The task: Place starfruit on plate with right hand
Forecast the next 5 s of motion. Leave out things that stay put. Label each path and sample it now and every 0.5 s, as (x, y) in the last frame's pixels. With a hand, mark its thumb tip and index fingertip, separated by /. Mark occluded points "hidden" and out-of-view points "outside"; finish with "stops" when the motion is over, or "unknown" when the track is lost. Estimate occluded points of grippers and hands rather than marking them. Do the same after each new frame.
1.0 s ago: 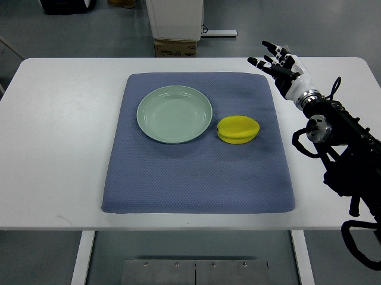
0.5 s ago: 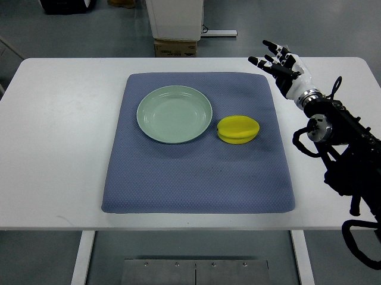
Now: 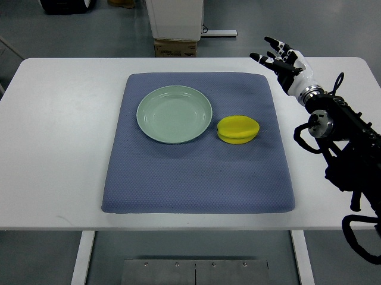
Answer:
right robot hand: (251, 55)/(265, 38) (251, 48)/(266, 31) (254, 43)/(270, 25) (248, 46)/(263, 28) (237, 63)/(248, 40) (232, 91)/(236, 59) (223, 122)/(216, 87) (221, 138)/(208, 104) (230, 141)/(217, 108) (234, 145)/(223, 114) (236, 146)/(225, 115)

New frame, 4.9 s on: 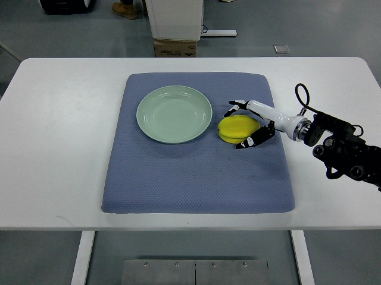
yellow starfruit: (239, 129) (239, 126) (234, 104) (212, 90) (191, 98) (181, 108) (183, 120) (183, 124) stops
right robot hand: (236, 147)/(224, 116) (234, 138)/(226, 113) (227, 116)/(221, 90) (205, 102)/(198, 75) (186, 110)/(177, 84) (176, 120)/(167, 96) (179, 132)/(169, 108) (180, 130)/(171, 105) (186, 100)/(185, 71) (206, 74)/(215, 46) (236, 62)/(253, 42)

